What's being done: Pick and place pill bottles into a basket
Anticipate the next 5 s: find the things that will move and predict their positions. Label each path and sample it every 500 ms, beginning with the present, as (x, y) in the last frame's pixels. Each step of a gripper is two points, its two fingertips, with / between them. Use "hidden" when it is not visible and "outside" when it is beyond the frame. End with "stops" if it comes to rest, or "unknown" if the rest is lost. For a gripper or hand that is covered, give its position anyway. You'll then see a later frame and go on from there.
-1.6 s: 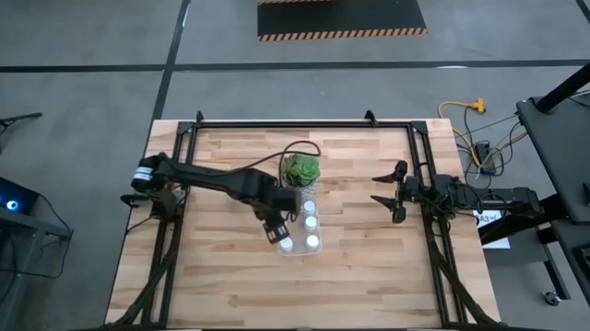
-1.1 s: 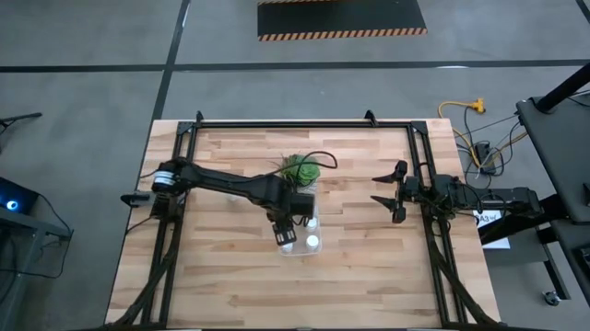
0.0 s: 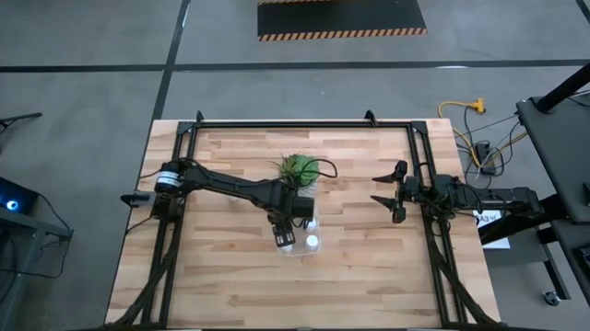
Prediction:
robot's left gripper: (282, 218)/(284, 226) (281, 220)/(284, 230) (281, 219)/(284, 229) (272, 201)/(277, 211) (252, 189)/(258, 198) (233, 194)/(239, 203) (224, 188)/(233, 194) (226, 188)/(234, 194) (228, 187)/(236, 193) (219, 182)/(233, 193) (224, 185)/(238, 195)

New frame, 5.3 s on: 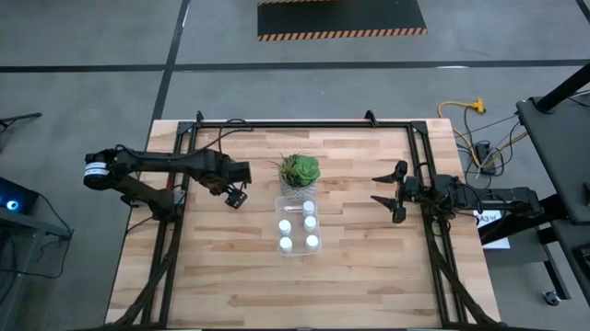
white pill bottle: hidden hidden (229, 192) (228, 192) (229, 192) (232, 200) (240, 203) (251, 206) (261, 209) (270, 211) (265, 211)
robot's left gripper: (219, 186)/(233, 197) (226, 185)/(240, 195) (225, 182)/(238, 192) (224, 185)/(237, 195) (227, 186)/(236, 194) (229, 188)/(233, 190) (238, 181)/(238, 182) (247, 187)/(248, 188) (259, 185)/(260, 186) (266, 182)/(272, 186) (260, 186)/(275, 192)

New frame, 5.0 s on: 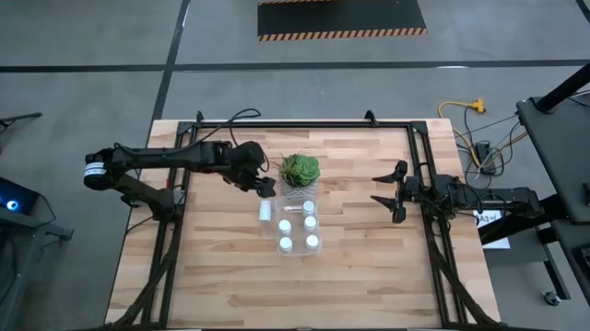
robot's left gripper: (260, 186)/(275, 192) (248, 195)/(266, 199) (261, 203)/(279, 207) (260, 206)/(278, 212) (255, 207)/(273, 212) (253, 209)/(271, 213) (252, 208)/(270, 212) (246, 209)/(264, 215) (253, 210)/(268, 220) (256, 202)/(257, 222) (269, 189)/(261, 208)

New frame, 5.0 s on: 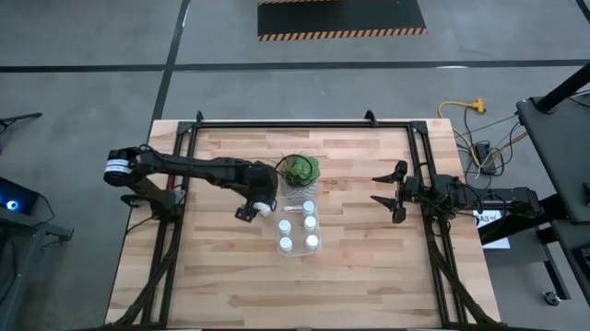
white pill bottle: (263, 207) (264, 207) (264, 206) (266, 200) (270, 189) (275, 178) (280, 189) (285, 200) (284, 209) (279, 216) (277, 218)
robot's left gripper: (269, 189)/(261, 208) (268, 197)/(259, 213) (265, 202)/(257, 216) (259, 201)/(258, 208) (257, 168)/(259, 174) (272, 174)/(273, 180) (280, 191)/(278, 196) (287, 195)/(284, 199) (284, 205)/(280, 208) (276, 215)/(271, 217) (275, 216)/(271, 218)
robot's right gripper: (370, 195)/(371, 180) (370, 195)/(371, 180) (370, 195)/(371, 180) (370, 195)/(371, 180) (370, 195)/(371, 180) (370, 195)/(372, 179) (371, 191)/(374, 175) (412, 148)/(405, 141) (372, 156)/(372, 141) (339, 189)/(332, 168) (312, 209)/(299, 190)

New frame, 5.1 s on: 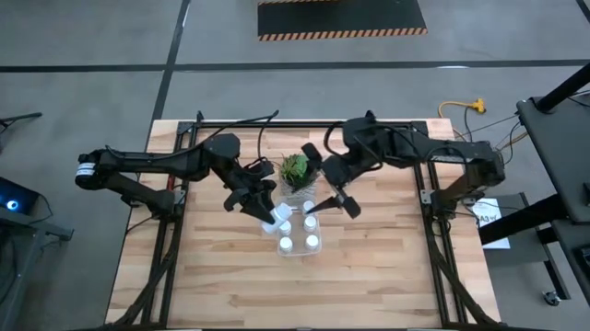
white pill bottle: (277, 218) (275, 220) (275, 219) (277, 220) (280, 220) (281, 221) (285, 222) (291, 218) (289, 213) (287, 207) (286, 208)
robot's left gripper: (275, 216)/(271, 218) (274, 217)/(269, 219) (274, 216)/(269, 218) (279, 219)/(274, 221) (279, 219)/(274, 221) (279, 219)/(274, 221) (280, 218)/(268, 222) (283, 178)/(275, 189) (270, 140)/(269, 152) (259, 132)/(256, 145) (246, 126)/(243, 140)
robot's right gripper: (308, 211)/(295, 191) (293, 217)/(279, 199) (291, 221)/(277, 204) (291, 221)/(278, 206) (293, 222)/(283, 211) (293, 221)/(284, 212) (297, 220)/(289, 210) (302, 211)/(296, 202) (298, 205)/(296, 196) (291, 205)/(290, 196) (288, 206)/(287, 197)

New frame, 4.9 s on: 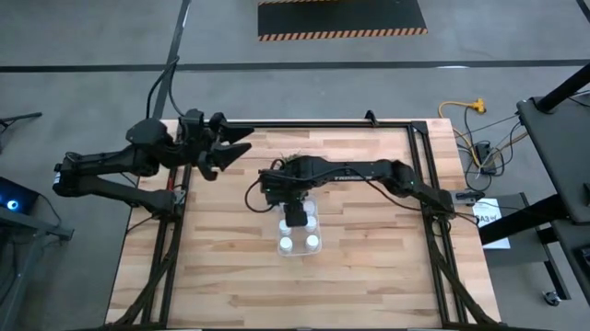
robot's left gripper: (246, 126)/(243, 140) (250, 127)/(248, 142) (252, 128)/(250, 142) (253, 128)/(251, 143) (253, 128)/(251, 143) (251, 127)/(248, 142) (261, 135)/(259, 150) (235, 128)/(233, 148) (221, 138)/(220, 159) (203, 140)/(203, 161) (195, 141)/(193, 161)
robot's right gripper: (289, 206)/(288, 198) (287, 206)/(286, 198) (285, 207)/(284, 198) (285, 208)/(283, 199) (285, 209)/(283, 198) (281, 206)/(279, 194) (281, 201)/(281, 189) (275, 197)/(277, 185) (278, 180)/(278, 166) (309, 174)/(309, 159) (354, 149)/(354, 135)

